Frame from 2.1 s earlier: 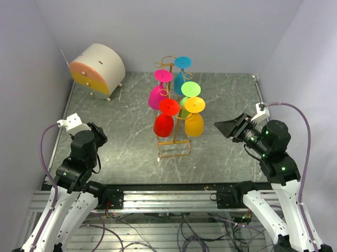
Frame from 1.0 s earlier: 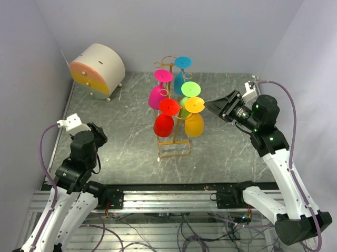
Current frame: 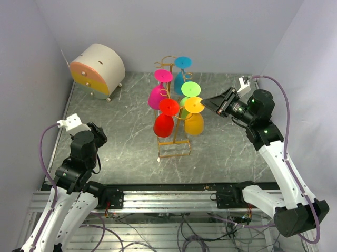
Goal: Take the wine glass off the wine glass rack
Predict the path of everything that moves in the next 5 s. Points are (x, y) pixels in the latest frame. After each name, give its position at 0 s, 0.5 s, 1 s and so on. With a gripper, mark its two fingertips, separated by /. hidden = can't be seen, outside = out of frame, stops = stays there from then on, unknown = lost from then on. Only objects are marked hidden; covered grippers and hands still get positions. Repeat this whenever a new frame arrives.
orange wine glass: (194, 118) (196, 116) (201, 110) (211, 106) (209, 108) (200, 115) (199, 116) (202, 116) (206, 115) (211, 113) (219, 113)
green wine glass: (189, 102) (189, 102) (189, 102) (198, 101) (196, 101) (191, 103) (191, 103) (193, 104) (195, 104) stops
gold wire glass rack: (173, 111) (174, 111) (174, 111) (181, 110) (182, 111) (178, 113) (178, 113) (179, 113) stops
red wine glass: (165, 120) (166, 120) (166, 119) (179, 121) (178, 122) (170, 124) (170, 124) (172, 123) (173, 123) stops
pink wine glass: (159, 92) (159, 92) (159, 92) (166, 95) (166, 95) (162, 96) (161, 96) (163, 96) stops
robot's right gripper: (202, 101)/(203, 102) (202, 100)/(203, 100) (207, 96)/(208, 96) (216, 92)/(217, 92) (211, 96)/(212, 97) (205, 102)/(205, 103) (207, 103)/(207, 103) (212, 102)/(212, 103) (218, 101)/(218, 102) (222, 100)/(222, 101) (230, 101)/(230, 101)

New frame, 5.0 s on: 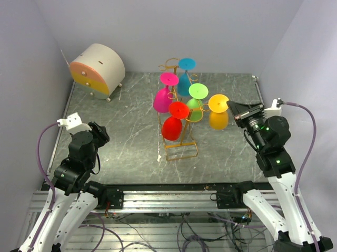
orange wine glass: (219, 114) (232, 91) (214, 75) (182, 61) (163, 87) (155, 108) (154, 111) (150, 113) (143, 116) (142, 117) (143, 121)
robot's left gripper: (95, 131)/(104, 127) (104, 127)/(111, 125) (119, 126)/(124, 124) (121, 131)/(125, 128) (118, 133)/(120, 129) (120, 139)/(121, 132) (123, 143)/(124, 135) (124, 143)/(125, 135) (126, 142)/(126, 135) (128, 138)/(128, 138) (128, 138)/(128, 138)
robot's right gripper: (229, 101)/(229, 102) (233, 90)/(234, 90) (220, 86)/(220, 86) (183, 72)/(183, 71) (155, 106)/(155, 106) (143, 137)/(144, 136) (139, 144)/(140, 144) (134, 147)/(134, 146) (129, 150)/(130, 150) (129, 150)/(129, 149) (157, 140)/(161, 135)

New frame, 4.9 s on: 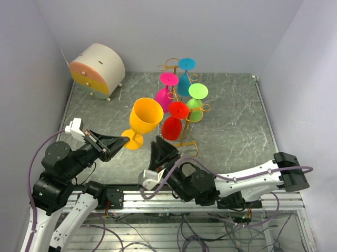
orange wine glass: (143, 121) (143, 123) (146, 122) (149, 120) (148, 124) (155, 121) (159, 117) (160, 115) (161, 112) (163, 110) (166, 96)
robot's left gripper: (128, 137)/(128, 137) (125, 135)/(125, 135) (125, 130)/(125, 130) (127, 129)/(127, 129) (125, 131)/(125, 131) (131, 124)/(131, 124) (133, 117)/(133, 117) (133, 115)/(133, 115) (133, 114)/(133, 114) (136, 110)/(136, 110) (137, 107)/(138, 107)
robot's right gripper: (151, 142)/(155, 137) (180, 128)/(187, 124) (235, 88)/(245, 86) (203, 70)/(215, 67) (224, 33)/(233, 32) (192, 103)/(196, 98) (180, 110)/(184, 105) (179, 104)/(185, 98) (184, 102)/(190, 96) (179, 104)/(184, 98) (179, 95)/(179, 94)

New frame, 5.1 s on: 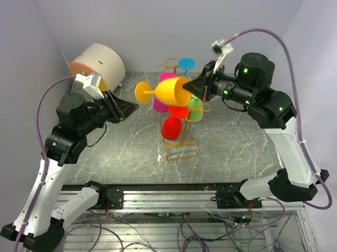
orange wine glass: (167, 91) (224, 54) (242, 78) (233, 106) (229, 113) stops
green wine glass: (196, 104) (196, 104) (196, 104) (196, 104) (196, 104) (196, 104) (196, 104) (196, 104) (198, 102) (201, 98) (201, 97)
robot's left gripper: (135, 105)/(137, 105) (119, 112)/(124, 111) (118, 123)/(122, 123) (118, 126)/(122, 126) (117, 126)/(121, 126) (116, 127)/(120, 126) stops
robot's right gripper: (184, 85)/(184, 85) (243, 43)/(244, 43) (254, 83)/(254, 83) (243, 109)/(243, 109) (238, 112)/(239, 113) (237, 101)/(241, 104) (216, 79)/(220, 81) (204, 86)/(207, 88) (203, 90)/(204, 91) (204, 88)/(204, 88) (204, 87)/(204, 87)

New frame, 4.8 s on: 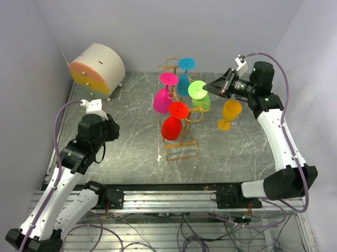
green wine glass: (200, 97) (203, 97) (207, 98) (216, 83) (216, 64) (204, 64) (168, 73) (150, 101) (150, 107) (147, 107) (141, 113)
robot's left gripper: (114, 127)/(118, 126) (114, 127)/(118, 126) (114, 127)/(118, 126) (114, 127)/(118, 126) (121, 127)/(126, 126) (123, 121)/(126, 119) (124, 128)/(123, 123) (121, 132)/(119, 125) (123, 134)/(122, 126) (125, 135)/(124, 127) (127, 132)/(127, 132)
robot's right gripper: (204, 87)/(204, 87) (207, 86)/(208, 86) (212, 87)/(212, 87) (218, 79)/(218, 80) (216, 69)/(217, 69) (207, 79)/(207, 78) (167, 90)/(168, 89) (144, 130)/(144, 129) (141, 139)/(141, 138) (137, 139)/(137, 139) (131, 145)/(131, 144)

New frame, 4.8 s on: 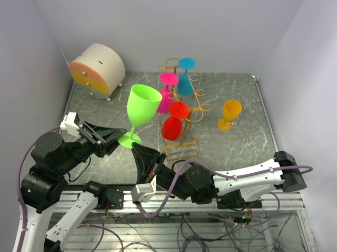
green wine glass: (142, 111) (139, 119) (143, 123) (145, 127) (146, 127) (145, 125) (146, 123) (184, 79) (234, 49) (248, 71) (247, 101)
robot's left gripper: (126, 134)/(126, 130) (127, 131)/(127, 131) (130, 130)/(130, 130) (123, 127)/(123, 127) (120, 126)/(120, 126) (119, 125)/(119, 125) (119, 123)/(119, 123) (112, 121)/(117, 119) (109, 126)/(113, 125) (108, 130)/(112, 129) (107, 130)/(111, 129)
robot's right gripper: (131, 145)/(131, 144) (137, 148)/(142, 139) (176, 120)/(188, 111) (181, 88)/(194, 80) (167, 105)/(173, 97) (164, 118)/(169, 109) (159, 114)/(159, 114) (197, 78)/(198, 78) (252, 42)/(253, 43) (264, 91)/(264, 91) (257, 105)/(257, 106)

